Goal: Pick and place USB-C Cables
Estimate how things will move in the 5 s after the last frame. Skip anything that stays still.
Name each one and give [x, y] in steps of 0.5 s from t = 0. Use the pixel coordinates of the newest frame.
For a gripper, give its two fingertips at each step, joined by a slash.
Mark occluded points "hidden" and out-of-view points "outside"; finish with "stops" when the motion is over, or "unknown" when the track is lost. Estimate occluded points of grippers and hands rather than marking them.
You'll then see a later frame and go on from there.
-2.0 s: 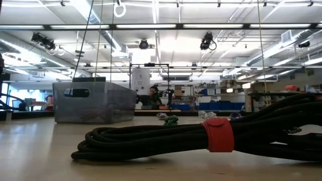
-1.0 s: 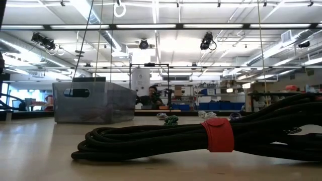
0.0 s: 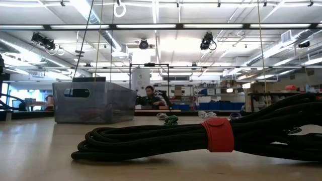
teal coiled cable: hidden hidden [108, 35] [102, 62] [98, 87] [93, 100] [92, 110] stops
robot's left gripper: outside [141, 18]/[142, 17] [136, 33]/[137, 32] [126, 69]/[127, 68] [124, 89]/[125, 88] [122, 92]/[127, 88] [140, 73]/[147, 64] [163, 3]/outside outside stops
robot's right gripper: outside outside outside outside outside outside outside outside outside/[250, 10] outside/[276, 25] outside/[318, 97]

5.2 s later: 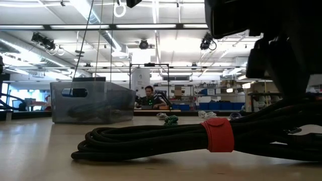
black cable with red strap: [211, 134] [211, 134] [205, 134] [200, 109] [197, 6] hidden hidden hidden hidden hidden hidden
robot's right gripper: [316, 75]/[295, 102] outside/[305, 125] [304, 104]/[285, 126] [286, 101]/[286, 101] outside outside outside outside outside outside outside

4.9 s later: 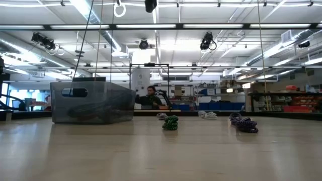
black cable with red strap: hidden hidden hidden hidden [172, 2] [156, 11] [136, 23] [117, 36] [99, 54] [99, 71] [98, 93]
robot's left gripper: outside outside outside outside outside [176, 1]/outside [132, 40]/[132, 40] [109, 23]/[109, 22] [92, 40]/[93, 39] [95, 56]/[96, 56] [100, 82]/[101, 82]

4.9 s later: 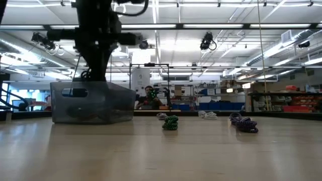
black cable with red strap: [98, 92] [96, 95] [94, 98] stops
purple braided cable: [244, 123] [244, 123] [244, 123] [244, 123] [244, 123] [244, 123] [244, 123] [243, 123] [241, 123] [239, 123] [236, 123]
robot's left gripper: [100, 78]/[101, 78] [96, 81]/[105, 82] [102, 41]/[115, 42] outside outside outside outside stops
robot's right gripper: outside outside outside outside [188, 1]/[188, 2] [184, 56]/[183, 58] [232, 79]/[235, 84] [247, 87]/[261, 88] [230, 108]/[254, 111] [226, 121]/[251, 122] [221, 120]/[244, 122]

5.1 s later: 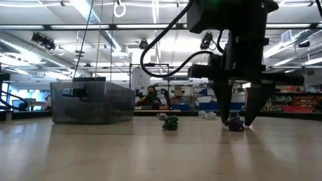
purple braided cable: [235, 123] [239, 120] [226, 90] [206, 5] hidden hidden hidden hidden hidden hidden hidden
robot's right gripper: [224, 124]/[246, 126] [237, 132]/[246, 132] [218, 94]/[220, 95] outside outside outside outside outside outside outside outside

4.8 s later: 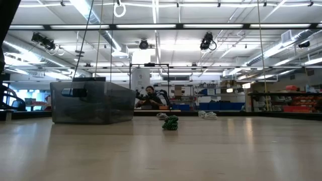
purple braided cable: hidden [205, 7] [154, 28] [127, 31] [123, 23] [103, 14] [89, 39] [96, 71] [94, 82] [94, 90] [95, 90]
robot's left gripper: outside outside [140, 29]/[140, 28] [132, 28]/[132, 28] [130, 24]/[131, 24] outside [99, 39]/[100, 38] [108, 66]/[109, 65] [91, 77]/[91, 76] [97, 90]/[98, 87] [107, 76]/[112, 68]

